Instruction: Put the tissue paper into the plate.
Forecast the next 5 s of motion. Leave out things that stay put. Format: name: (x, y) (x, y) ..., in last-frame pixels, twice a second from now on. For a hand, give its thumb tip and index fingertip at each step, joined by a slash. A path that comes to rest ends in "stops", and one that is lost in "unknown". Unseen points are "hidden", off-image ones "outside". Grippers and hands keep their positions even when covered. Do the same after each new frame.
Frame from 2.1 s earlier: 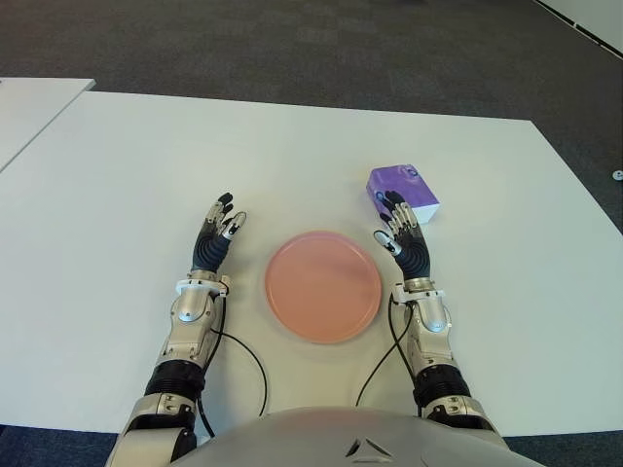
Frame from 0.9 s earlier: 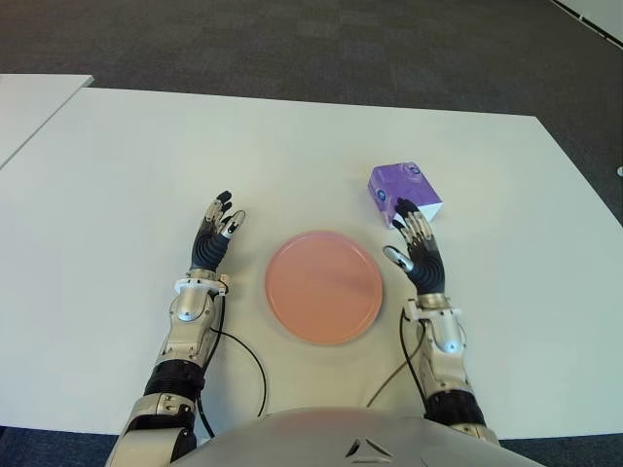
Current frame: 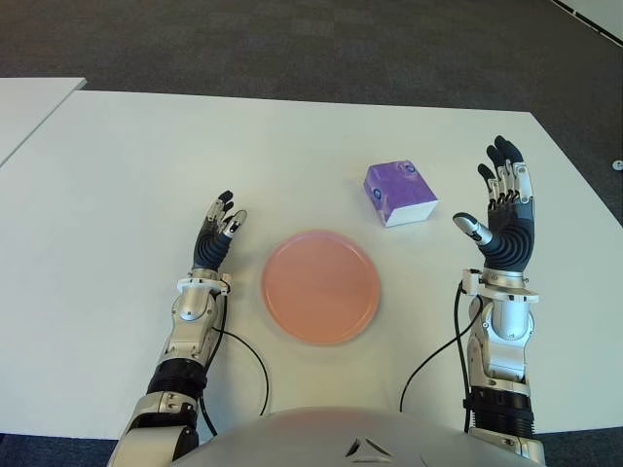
right robot hand: (457, 217)/(507, 142) (454, 175)/(499, 96) (432, 137)/(467, 63) (412, 129)/(444, 69) (389, 156)/(411, 99) (391, 183)/(401, 133) (393, 210)/(391, 167) (397, 217)/(393, 175) (402, 215)/(398, 173) stops

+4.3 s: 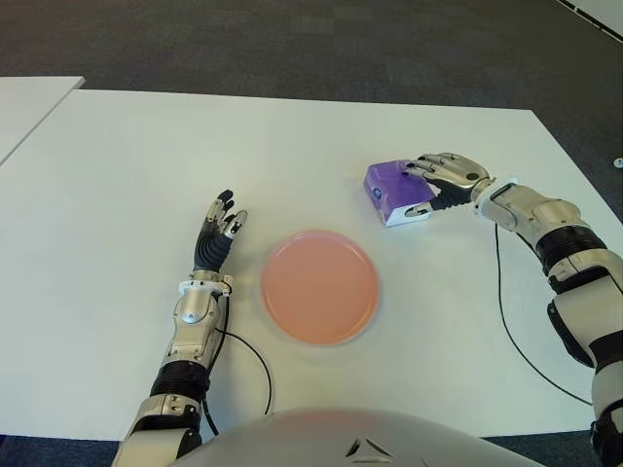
purple tissue pack: (402, 194) (401, 194) (400, 194) (398, 193) (397, 193) (396, 193) (396, 193) (396, 196) (395, 200) stops
left robot hand: (243, 212)/(231, 193) (243, 212)/(230, 193) (242, 212)/(229, 193) (241, 212)/(228, 193) (240, 211)/(227, 192) (239, 211)/(225, 192) (235, 211)/(222, 192) (235, 212)/(221, 192) stops
right robot hand: (406, 214)/(403, 171) (403, 212)/(401, 170) (400, 211)/(398, 170) (396, 211)/(394, 169) (393, 211)/(391, 167) (391, 211)/(390, 167) (392, 215)/(390, 170) (391, 221)/(389, 175) (386, 226)/(385, 182) (385, 228)/(385, 183) (382, 230)/(382, 183)

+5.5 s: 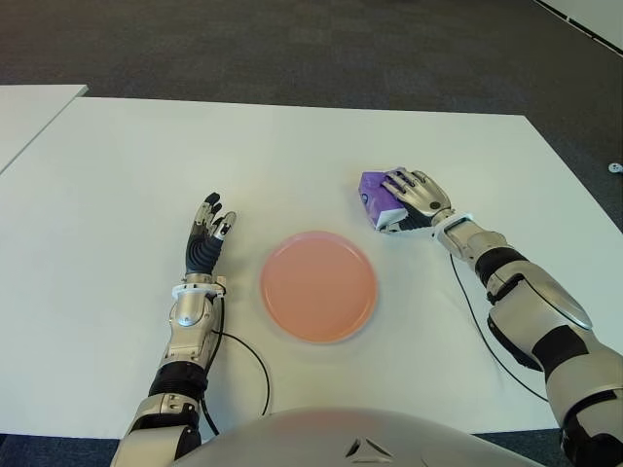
purple tissue pack: (389, 200) (389, 200) (389, 200) (388, 200) (388, 201) (388, 202) (389, 199) (386, 185) (358, 149) (340, 163) (328, 211)
right robot hand: (381, 230)/(381, 183) (381, 230)/(381, 183) (379, 227)/(382, 182) (377, 225)/(384, 181) (376, 225)/(386, 182) (376, 225)/(388, 182) (375, 220)/(392, 180) (371, 204)/(391, 165) (344, 183)/(368, 129) (332, 202)/(350, 142) (330, 246)/(335, 187)

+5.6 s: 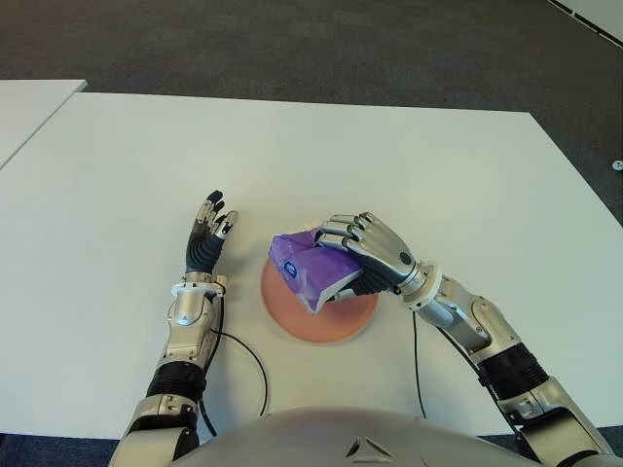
purple tissue pack: (314, 269) (317, 269) (317, 271) (320, 274) (323, 277) stops
right robot hand: (327, 299)/(316, 240) (326, 297)/(316, 240) (325, 300)/(314, 242) (326, 305)/(306, 243) (326, 310)/(299, 243) (329, 299)/(300, 228) (349, 255)/(330, 181) (394, 197)/(394, 128) (420, 181)/(434, 122) (415, 180)/(435, 129) (397, 196)/(422, 151)

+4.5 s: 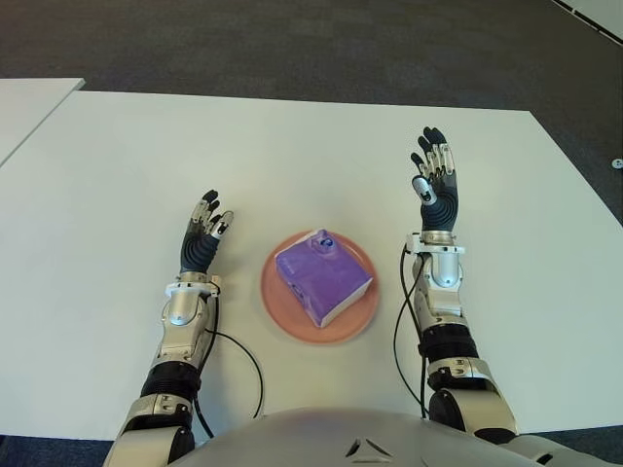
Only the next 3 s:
right robot hand: (415, 180)/(435, 129) (397, 196)/(422, 151) (380, 213)/(408, 172) (366, 226)/(397, 190) stops

